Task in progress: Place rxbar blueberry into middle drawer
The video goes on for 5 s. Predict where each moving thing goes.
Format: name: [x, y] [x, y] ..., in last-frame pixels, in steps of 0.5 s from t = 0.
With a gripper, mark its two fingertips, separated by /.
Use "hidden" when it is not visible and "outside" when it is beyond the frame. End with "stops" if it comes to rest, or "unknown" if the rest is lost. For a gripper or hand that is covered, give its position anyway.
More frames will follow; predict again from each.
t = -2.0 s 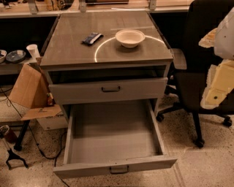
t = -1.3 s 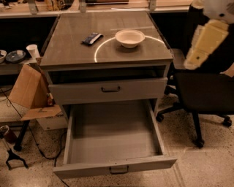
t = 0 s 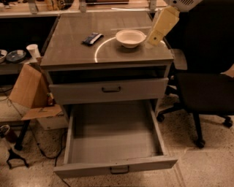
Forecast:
robot gripper with yellow fingers: [149, 46]/[148, 42] [116, 35]/[116, 31] [96, 28]/[97, 26] [94, 28]/[96, 26] [89, 29]/[92, 27] [89, 32]/[92, 30] [88, 33]/[92, 31] [81, 33]/[86, 32] [74, 34]/[81, 33] [69, 37]/[80, 35] [69, 39]/[90, 38]

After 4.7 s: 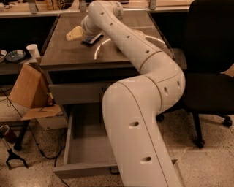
dark blue rxbar snack bar: [93, 39] [93, 39] [93, 39] [91, 39] [88, 38] [83, 36] [81, 34] [81, 35] [81, 35] [85, 41] [92, 46]
robot gripper with yellow fingers: [68, 38]/[82, 37] [70, 39]/[92, 38] [73, 40]/[97, 38] [79, 39]/[95, 37] [84, 36]/[90, 36] [83, 31]/[85, 31] [80, 29]/[83, 29] [80, 29]/[82, 29] [79, 29]/[82, 29] [83, 34]/[86, 33] [90, 39]/[92, 37]

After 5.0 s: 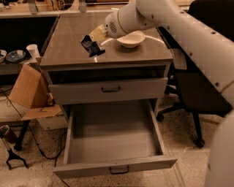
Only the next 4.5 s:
dark blue rxbar snack bar: [92, 46] [99, 70] [108, 86] [114, 102] [117, 114] [121, 124] [122, 134] [124, 137] [125, 136] [126, 139]
robot gripper with yellow fingers: [90, 39]/[92, 37] [98, 62]/[100, 60] [107, 79]/[108, 76] [114, 95]/[115, 92] [118, 108]/[119, 106] [121, 118]/[122, 117] [122, 128]/[124, 126] [123, 130]/[124, 128] [123, 130]/[124, 128] [118, 131]/[120, 128]

